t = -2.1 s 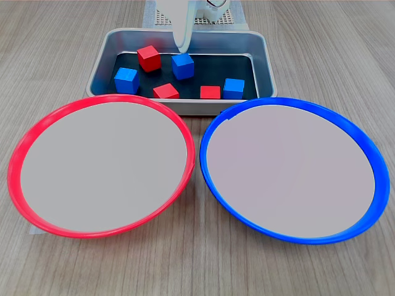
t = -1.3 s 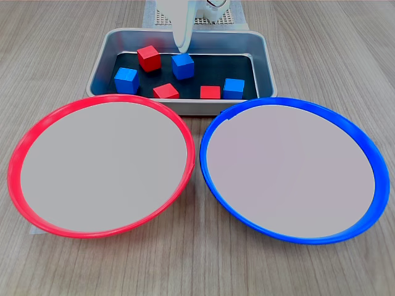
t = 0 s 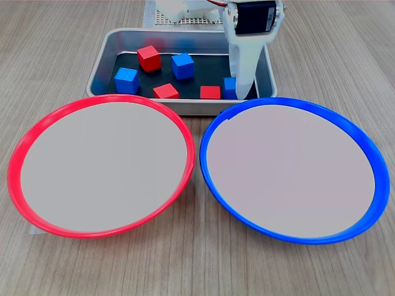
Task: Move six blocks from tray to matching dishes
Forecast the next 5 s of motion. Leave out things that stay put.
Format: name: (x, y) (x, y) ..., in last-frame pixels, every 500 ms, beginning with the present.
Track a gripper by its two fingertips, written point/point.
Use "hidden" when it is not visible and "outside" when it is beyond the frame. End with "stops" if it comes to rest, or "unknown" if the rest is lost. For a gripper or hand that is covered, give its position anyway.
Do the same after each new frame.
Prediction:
blue block: (233, 88) (236, 72) (288, 155) (292, 198) (283, 186) stops
red block: (210, 96) (210, 96) (210, 96) (210, 96) (210, 96) (210, 96) (206, 80) (169, 101) (104, 190) (99, 176) (99, 176)
white robot gripper: (235, 77)/(241, 99) (234, 64)/(239, 84) (279, 91)/(303, 109) (242, 83)/(267, 101) (191, 68)/(216, 83) (189, 92)/(227, 97) (194, 81)/(228, 89) (169, 75)/(183, 95) (130, 107)/(129, 129) (145, 59)/(164, 71) (157, 89)/(183, 101)

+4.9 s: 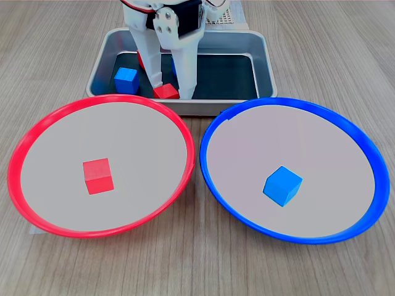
red block: (167, 96) (149, 93) (104, 113) (131, 178) stops
blue block: (127, 81) (127, 81) (127, 81) (127, 81) (127, 81) (130, 78) (128, 76) (289, 152) (304, 177) stops
blue block: (183, 66) (183, 66) (183, 66) (183, 66) (183, 66) (183, 66) (183, 66) (183, 66) (183, 66) (183, 65) (217, 78)
white robot gripper: (158, 89)/(186, 102) (145, 88)/(160, 103) (106, 86)/(103, 102) (120, 30)/(117, 35) (127, 54)/(116, 70) (130, 70)/(121, 90) (128, 70)/(113, 92) (262, 128)/(303, 154) (174, 52)/(181, 57) (168, 55)/(183, 69) (204, 76)/(220, 89)

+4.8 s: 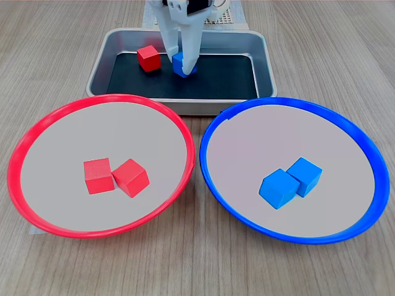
red block: (99, 176) (99, 176) (99, 176) (99, 176) (99, 176) (99, 176) (101, 174) (106, 165) stops
blue block: (184, 64) (267, 98) (266, 168) stops
red block: (149, 59) (149, 59) (149, 59) (149, 59) (149, 59) (144, 55) (74, 167) (101, 191) (112, 191) stops
white robot gripper: (174, 62)/(186, 74) (250, 97)/(271, 110) (210, 77)/(221, 81) (168, 59)/(185, 68) (135, 50)/(155, 63) (138, 54)/(138, 66) (93, 105)/(77, 123) (135, 36)/(130, 40) (179, 43)/(176, 39) (182, 51)/(179, 45) (177, 51)/(173, 46)

